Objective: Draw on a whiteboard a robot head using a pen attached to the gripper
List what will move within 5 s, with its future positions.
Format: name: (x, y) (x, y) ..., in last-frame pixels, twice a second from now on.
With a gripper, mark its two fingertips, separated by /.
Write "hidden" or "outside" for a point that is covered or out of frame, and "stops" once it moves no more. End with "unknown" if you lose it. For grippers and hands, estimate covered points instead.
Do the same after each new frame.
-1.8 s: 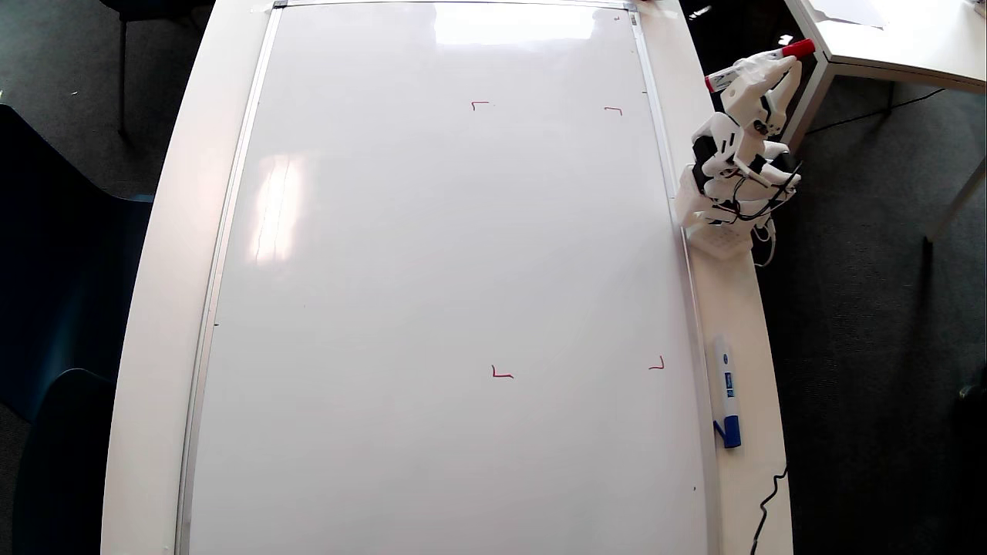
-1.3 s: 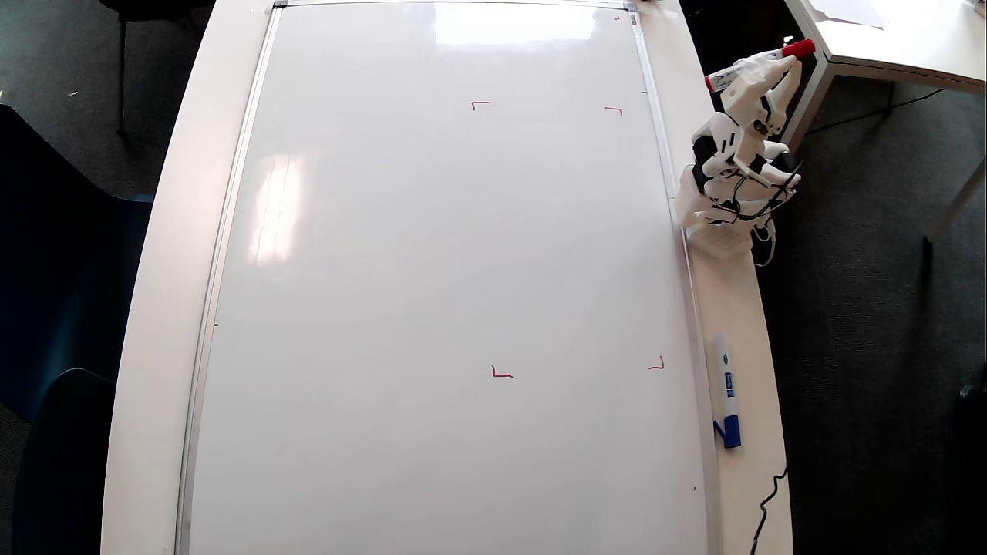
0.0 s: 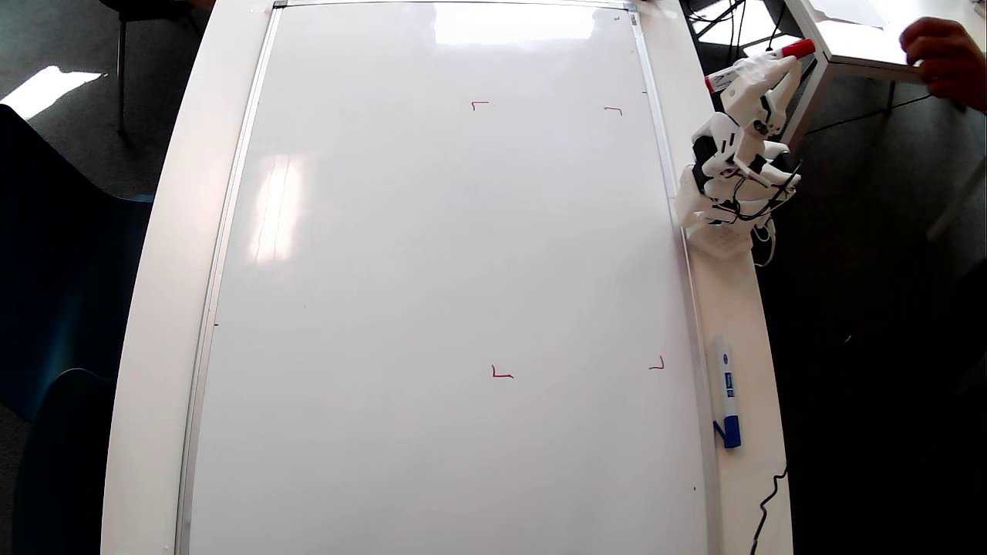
red whiteboard marker: (756, 66) (756, 66) (756, 66) (753, 56) (748, 30) hidden hidden (638, 46) (574, 139) (539, 177) (532, 184)
red marker cap: (797, 49) (869, 49) (911, 49) hidden hidden hidden hidden hidden hidden hidden hidden
gripper: (799, 59)/(799, 58) (799, 59)/(799, 58) (799, 59)/(799, 58) (799, 59)/(799, 58) (790, 35)/(790, 35) outside outside (597, 100)/(597, 100) (536, 192)/(536, 192) (515, 218)/(515, 218) (546, 240)/(546, 240)

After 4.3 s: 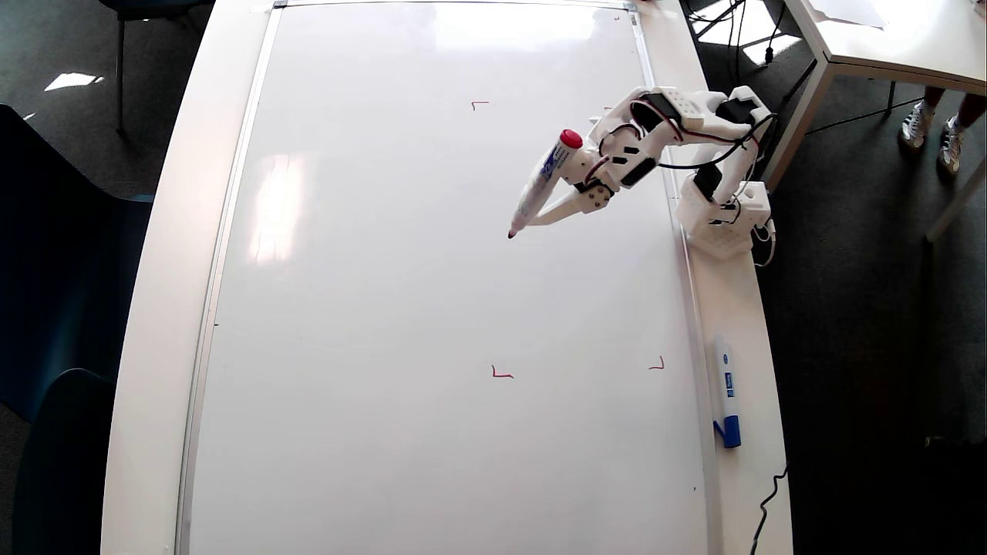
red whiteboard marker: (543, 183) (534, 168) (529, 209) (524, 249) (518, 269) (522, 276) (529, 281) (558, 273) (598, 273) (622, 263) (631, 240)
gripper: (519, 222)/(519, 222) (521, 227)/(521, 227) (543, 262)/(543, 262) (517, 298)/(517, 298) (515, 323)/(515, 323) (525, 329)/(525, 329) (532, 330)/(531, 330) (570, 318)/(570, 318) (613, 315)/(612, 315) (637, 301)/(637, 301) (645, 281)/(645, 281)

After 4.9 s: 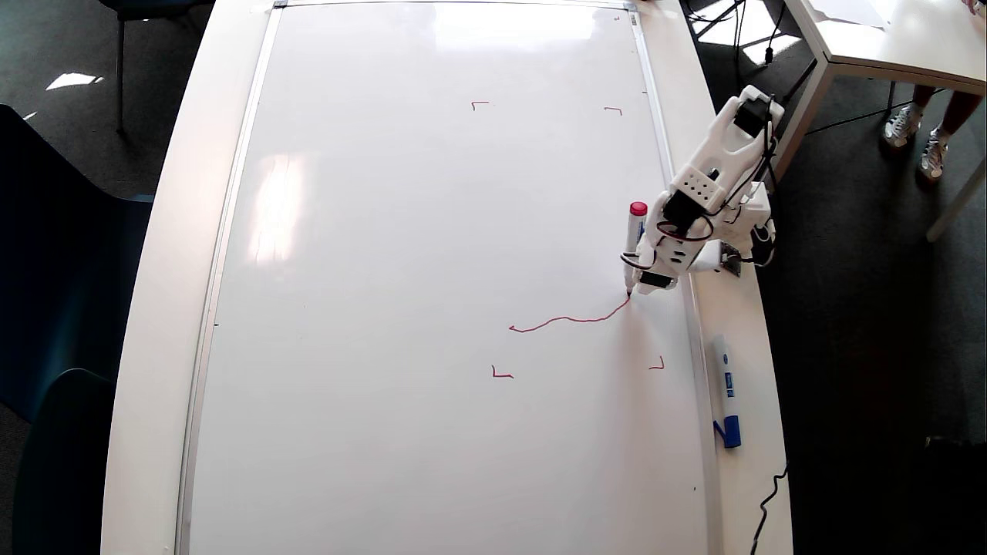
red whiteboard marker: (634, 248) (620, 210) (625, 176) (620, 151) (617, 143) (615, 134) (606, 117) (601, 113) (568, 114) (535, 115) (518, 144)
gripper: (647, 287)/(647, 287) (635, 251)/(635, 251) (642, 218)/(641, 218) (628, 193)/(628, 193) (628, 188)/(628, 188) (620, 175)/(620, 175) (612, 158)/(612, 158) (605, 153)/(605, 153) (586, 148)/(586, 148) (537, 156)/(537, 156) (520, 177)/(520, 176)

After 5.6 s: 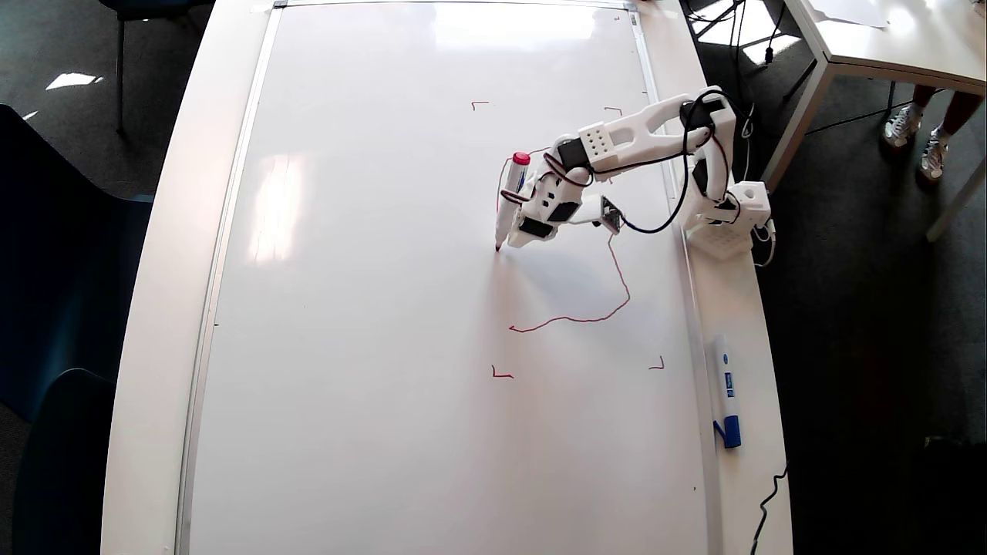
red whiteboard marker: (510, 200) (517, 262) (526, 267) (531, 240) (524, 228) (523, 239) (532, 249) (526, 245) (524, 237) (534, 248) (555, 245)
gripper: (522, 249)/(522, 249) (532, 306)/(532, 306) (541, 308)/(540, 308) (549, 277)/(549, 277) (542, 269)/(542, 269) (542, 278)/(542, 278) (558, 293)/(558, 293) (544, 283)/(544, 283) (545, 278)/(545, 278) (555, 290)/(555, 290) (580, 282)/(580, 282)

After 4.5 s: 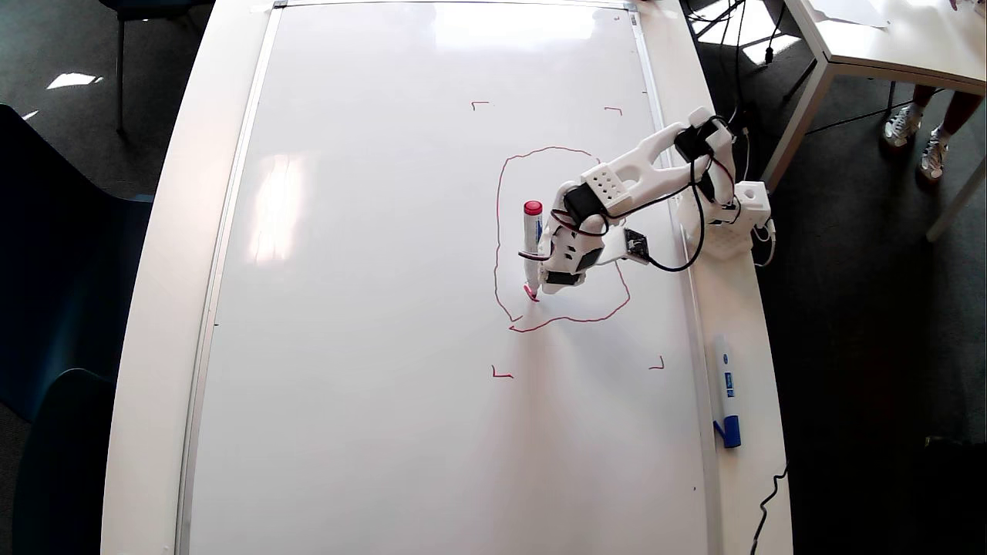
red whiteboard marker: (534, 248) (555, 245) (546, 219) (530, 220) (527, 204) (531, 177) (535, 150) (537, 137) (527, 140) (526, 162) (534, 171)
gripper: (555, 290)/(555, 290) (580, 282)/(580, 282) (569, 259)/(569, 259) (550, 257)/(549, 257) (542, 277)/(542, 277) (548, 269)/(548, 269) (551, 193)/(551, 193) (549, 177)/(549, 177) (537, 181)/(537, 181) (538, 204)/(538, 204) (550, 215)/(550, 215)

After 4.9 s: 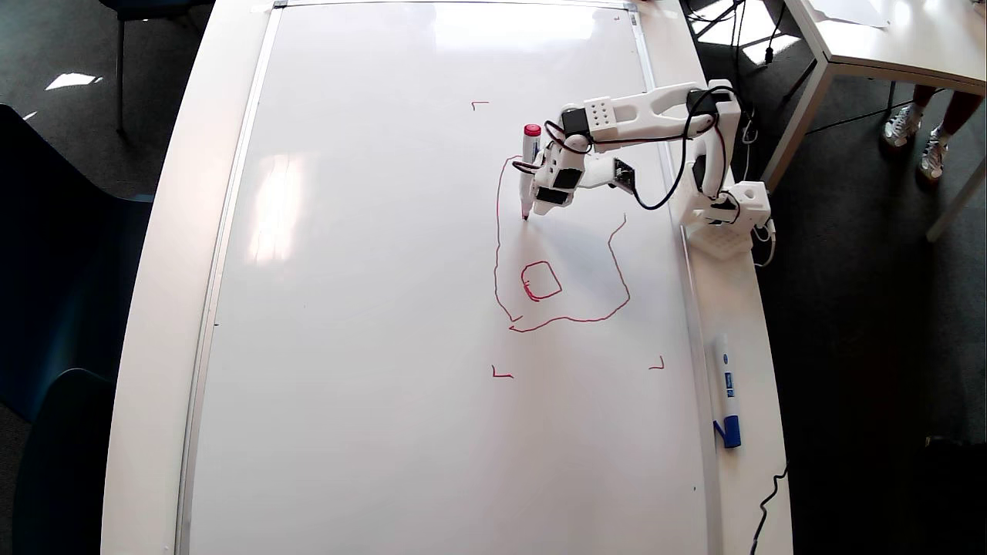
red whiteboard marker: (529, 171) (555, 171) (557, 148) (544, 137) (526, 137) (558, 122) (567, 156) (575, 191) (572, 196) (565, 196) (557, 187)
gripper: (546, 215)/(545, 215) (572, 214)/(572, 214) (572, 189)/(572, 189) (554, 178)/(554, 178) (535, 177)/(535, 177) (567, 167)/(567, 167) (582, 214)/(582, 214) (592, 231)/(592, 231) (592, 236)/(592, 236) (577, 240)/(577, 240) (569, 226)/(569, 226)

